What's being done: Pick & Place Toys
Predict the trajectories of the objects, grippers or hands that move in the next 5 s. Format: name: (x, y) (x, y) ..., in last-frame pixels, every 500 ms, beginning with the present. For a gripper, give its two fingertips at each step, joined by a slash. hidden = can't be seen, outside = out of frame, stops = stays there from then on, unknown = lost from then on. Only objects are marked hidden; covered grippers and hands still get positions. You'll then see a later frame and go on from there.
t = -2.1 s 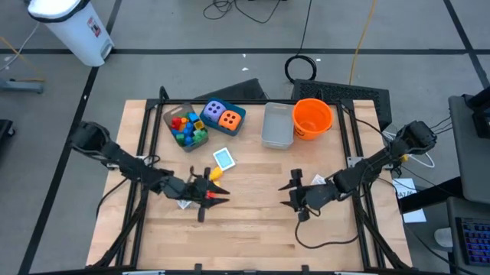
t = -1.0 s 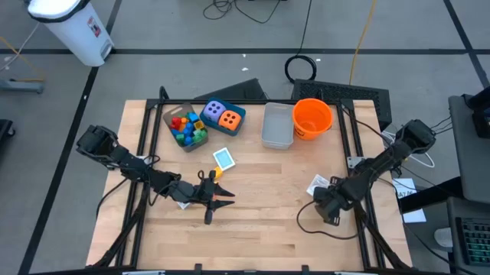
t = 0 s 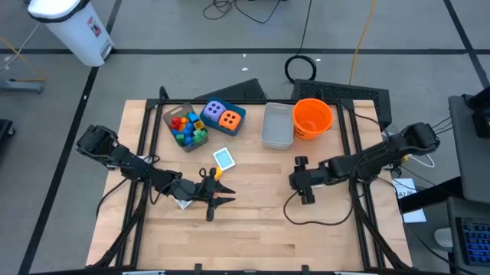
white printed card pack: hidden hidden (309, 180) (309, 180) (309, 180) (304, 180) (291, 180) (287, 185) (286, 192) (284, 199) (284, 201)
robot's left gripper: (236, 193)/(236, 199) (236, 193)/(236, 199) (236, 193)/(236, 199) (236, 193)/(236, 199) (235, 193)/(235, 199) (235, 193)/(235, 199) (237, 191)/(237, 197) (252, 192)/(251, 198) (277, 196)/(275, 202) (282, 191)/(278, 201) (284, 190)/(280, 200)
robot's right gripper: (291, 188)/(290, 178) (305, 187)/(305, 176) (310, 191)/(310, 176) (307, 188)/(306, 172) (308, 189)/(307, 172) (308, 187)/(307, 174) (294, 187)/(293, 173) (282, 197)/(277, 183) (288, 206)/(280, 192) (290, 208)/(281, 196) (290, 210)/(280, 198)

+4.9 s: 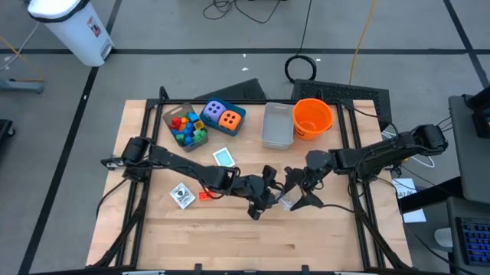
white printed card pack: (284, 201) (283, 201) (279, 193) (274, 171) (274, 135) (275, 130) (271, 133) stops
robot's left gripper: (284, 190)/(279, 201) (283, 194)/(282, 198) (279, 193)/(277, 198) (265, 170)/(265, 175) (266, 131)/(266, 135) (273, 127)/(274, 131) (268, 129)/(268, 133) (264, 131)/(264, 136) (267, 129)/(267, 135) (271, 126)/(271, 132) (264, 173)/(263, 180)
robot's right gripper: (290, 209)/(281, 197) (290, 210)/(280, 198) (294, 210)/(282, 198) (291, 200)/(283, 185) (291, 203)/(284, 187) (289, 206)/(282, 188) (291, 209)/(283, 192) (290, 207)/(283, 190) (291, 207)/(284, 190) (292, 204)/(286, 186) (292, 203)/(286, 186)

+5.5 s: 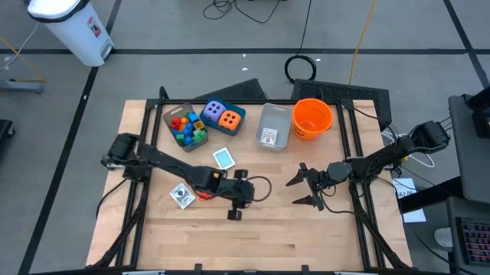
robot's left gripper: (254, 197)/(253, 203) (222, 187)/(223, 192) (211, 193)/(212, 199) (204, 194)/(205, 199) (198, 195)/(200, 200) (200, 191)/(201, 196) (203, 191)/(204, 197) (198, 184)/(200, 189) (198, 183)/(202, 194) (201, 183)/(204, 196) (200, 185)/(203, 198)

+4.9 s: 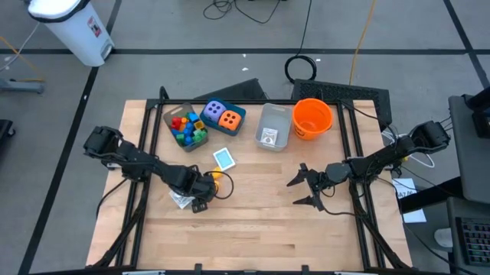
red-orange toy brick: hidden hidden (229, 196) (245, 191) (260, 186) (257, 183) hidden hidden hidden (188, 112) hidden
robot's left gripper: (200, 185)/(203, 198) (200, 190)/(202, 196) (229, 196)/(229, 203) (246, 184)/(246, 191) (261, 183)/(261, 191) (260, 180)/(260, 188) (213, 154)/(215, 161) (193, 128)/(197, 134) (188, 117)/(193, 122) (182, 114)/(188, 118) (179, 112)/(185, 115)
robot's right gripper: (292, 203)/(287, 187) (292, 203)/(286, 186) (288, 198)/(283, 179) (268, 201)/(265, 182) (263, 194)/(262, 176) stops

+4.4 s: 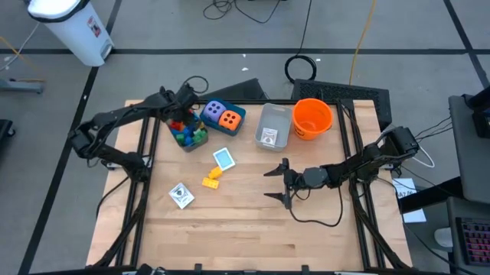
red-orange toy brick: (188, 112) hidden hidden hidden hidden (201, 137) (201, 137) (197, 131) (193, 125) (191, 121) (191, 121)
light blue card box: (224, 159) (224, 159) (224, 159) (228, 162) (234, 167) (240, 170) stops
grey bin of colorful blocks: (185, 128) (185, 128) (185, 128) (191, 134) (199, 144) (205, 152) (204, 151) (199, 146) (194, 140) (190, 136) (190, 136)
robot's left gripper: (183, 115)/(188, 119) (179, 112)/(185, 115) (179, 109)/(188, 114) (185, 120)/(191, 126) (214, 155)/(217, 162) (222, 166)/(223, 175) (228, 182)/(230, 191) (208, 156)/(214, 163) (214, 172)/(218, 181) (221, 190)/(224, 200) (222, 184)/(225, 194)

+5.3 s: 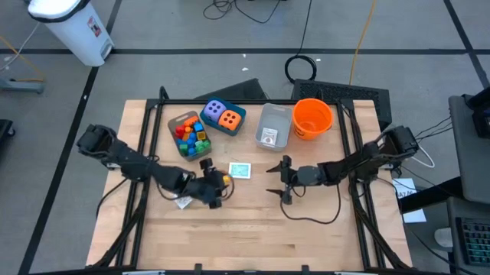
robot's left gripper: (227, 175)/(229, 185) (225, 166)/(227, 177) (224, 166)/(227, 180) (224, 167)/(226, 179) (223, 171)/(224, 177) (217, 158)/(218, 164) (195, 127)/(199, 133) (188, 124)/(192, 130) (189, 125)/(193, 131) (191, 129)/(195, 135) (218, 150)/(219, 158)
robot's right gripper: (266, 190)/(266, 173) (264, 179)/(265, 163) (264, 179)/(266, 163) (265, 180)/(266, 163) (265, 180)/(266, 164) (265, 179)/(267, 164) (265, 179)/(267, 164) (266, 180)/(268, 164) (266, 180)/(268, 164) (266, 180)/(268, 164) (259, 183)/(260, 166)

